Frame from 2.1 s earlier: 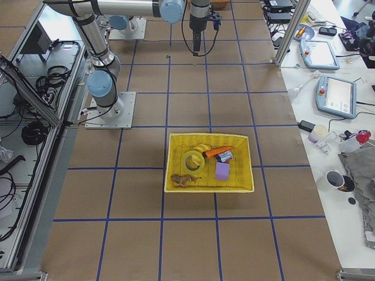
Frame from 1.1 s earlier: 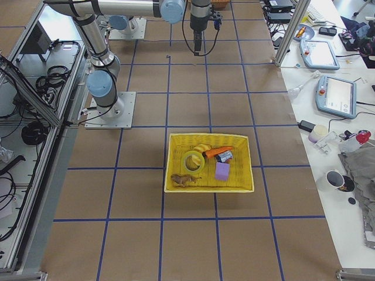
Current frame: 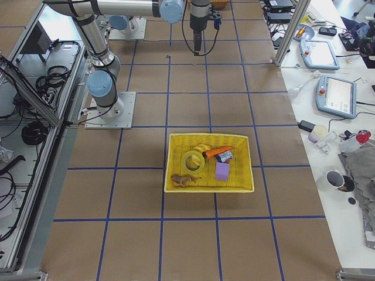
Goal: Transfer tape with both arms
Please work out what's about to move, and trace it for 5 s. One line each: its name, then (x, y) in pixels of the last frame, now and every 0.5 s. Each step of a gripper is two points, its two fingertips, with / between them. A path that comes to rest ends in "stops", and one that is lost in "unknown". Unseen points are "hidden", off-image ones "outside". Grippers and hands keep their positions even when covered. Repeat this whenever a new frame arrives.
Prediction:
left gripper: (197, 56)/(197, 53) (197, 56)/(197, 54) (196, 57)/(196, 55) (197, 63)/(197, 60) (198, 86)/(199, 83) (199, 108)/(201, 106) (195, 128)/(198, 125) (191, 147)/(194, 145) (188, 167)/(190, 164) (186, 165)/(189, 163) (185, 157)/(188, 155)

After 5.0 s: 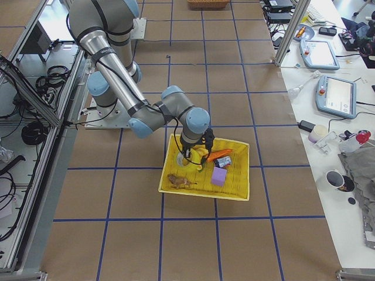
yellow tape roll: (186, 159) (196, 144) (203, 107) (210, 67) (207, 58) (205, 58) (206, 60) stops
left gripper: (185, 158)/(187, 156) (194, 140)/(197, 138) (202, 102)/(204, 100) (210, 62)/(211, 60) (208, 55)/(209, 53) (207, 56)/(208, 53) (208, 57)/(209, 53) (210, 55)/(210, 52) (207, 57)/(206, 54) (201, 58)/(200, 55) (198, 54)/(198, 52)

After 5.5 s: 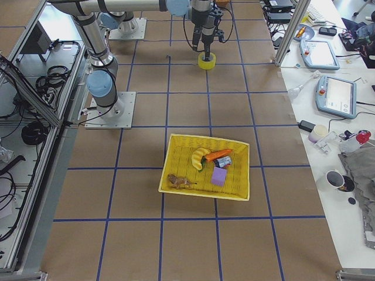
yellow tape roll: (207, 61) (210, 43) (213, 24) hidden hidden hidden hidden hidden hidden hidden hidden
right gripper: (207, 60)/(207, 56) (209, 42)/(209, 38) (212, 23)/(212, 20) outside outside outside outside outside outside outside outside

